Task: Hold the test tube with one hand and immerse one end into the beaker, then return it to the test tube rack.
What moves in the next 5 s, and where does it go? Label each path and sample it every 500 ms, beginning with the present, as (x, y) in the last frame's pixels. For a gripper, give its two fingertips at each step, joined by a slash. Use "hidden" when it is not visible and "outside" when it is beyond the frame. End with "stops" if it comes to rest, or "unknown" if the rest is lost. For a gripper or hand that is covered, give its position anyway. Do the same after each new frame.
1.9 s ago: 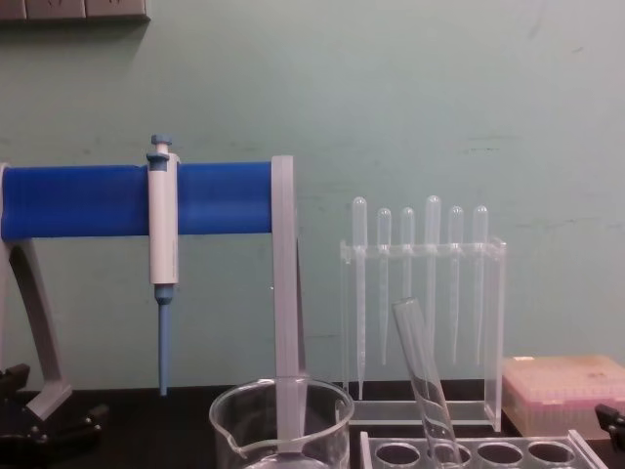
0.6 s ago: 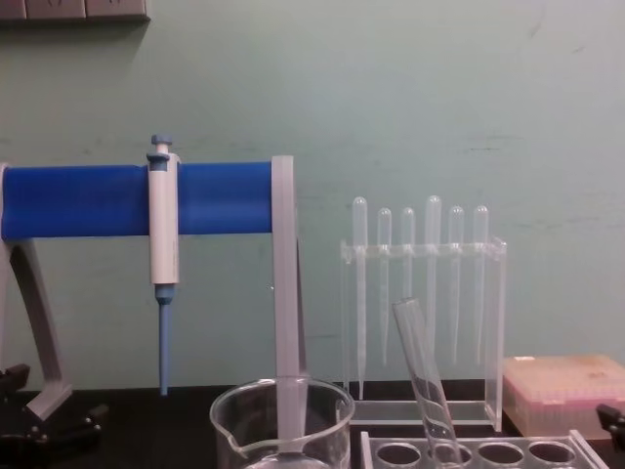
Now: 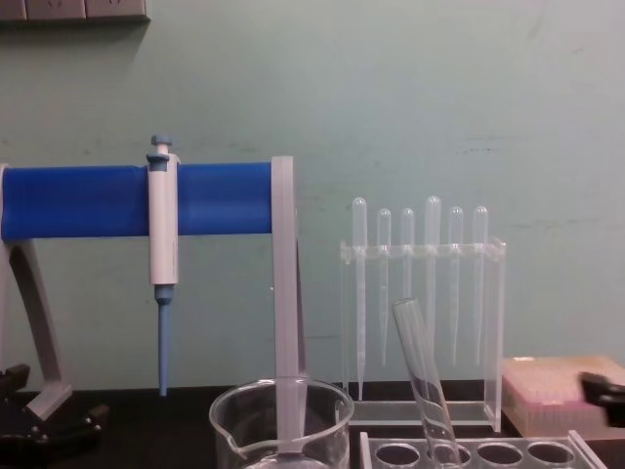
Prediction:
glass test tube: (437, 423) (437, 423) (437, 423) (437, 423) (440, 415) (456, 320) (459, 310) stops
robot's right gripper: (589, 389)/outside (446, 385)/(504, 329) (389, 394)/(444, 344) (395, 395)/(431, 362) (412, 369)/(425, 358) (433, 266)/(449, 259) (439, 250)/(455, 243) stops

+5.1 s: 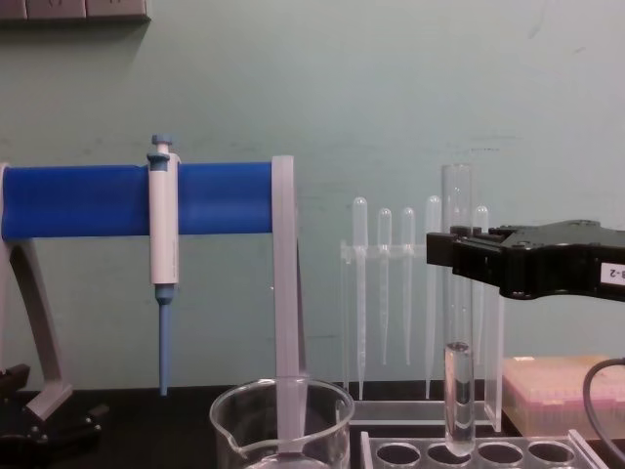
glass test tube: (459, 310) (459, 310) (459, 310) (446, 294) (429, 274) (339, 248) (287, 314) (285, 381) (288, 391) stops
robot's right gripper: (438, 250)/(454, 244) (438, 250)/(454, 244) (438, 250)/(454, 244) (438, 250)/(454, 244) (423, 224)/(440, 218) (311, 176)/(329, 173) (265, 256)/(283, 250) (264, 333)/(282, 324) (269, 345)/(287, 336) stops

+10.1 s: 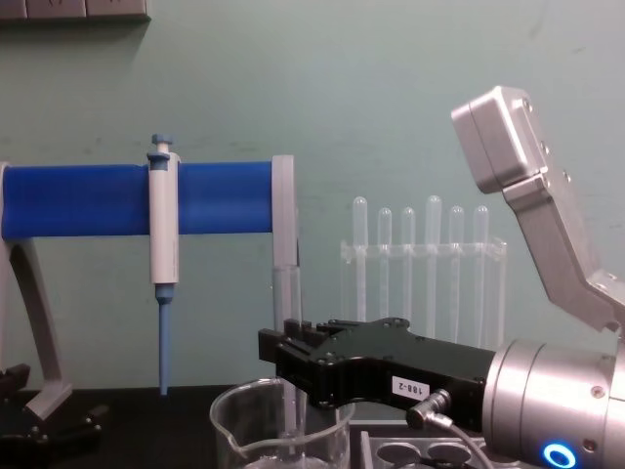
glass test tube: (289, 393) (289, 393) (289, 393) (289, 393) (289, 393) (289, 393) (289, 393) (289, 393) (289, 393) (289, 393) (288, 367)

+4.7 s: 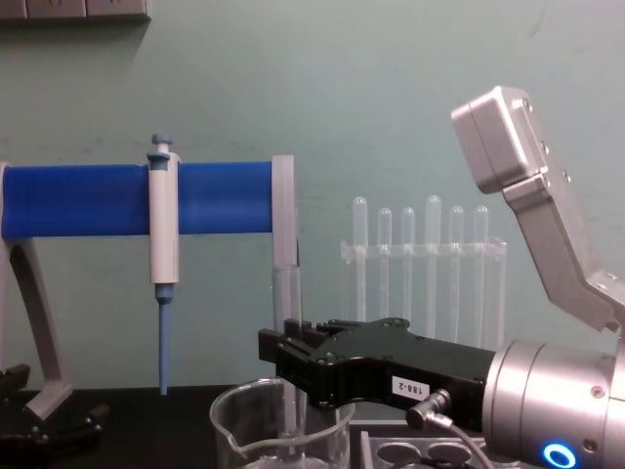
glass test tube: (289, 393) (287, 351) (314, 262) (393, 207) (452, 289) (460, 332) (456, 363) (447, 394) (443, 414) (442, 422) (442, 422)
robot's right gripper: (269, 344)/(287, 335) (269, 339)/(287, 330) (273, 177)/(292, 172) (403, 139)/(421, 136) (434, 240)/(452, 234) (441, 273)/(458, 266) (433, 306)/(450, 298) (422, 343)/(439, 334) (415, 367)/(435, 355) (440, 396)/(495, 362) (596, 404)/outside

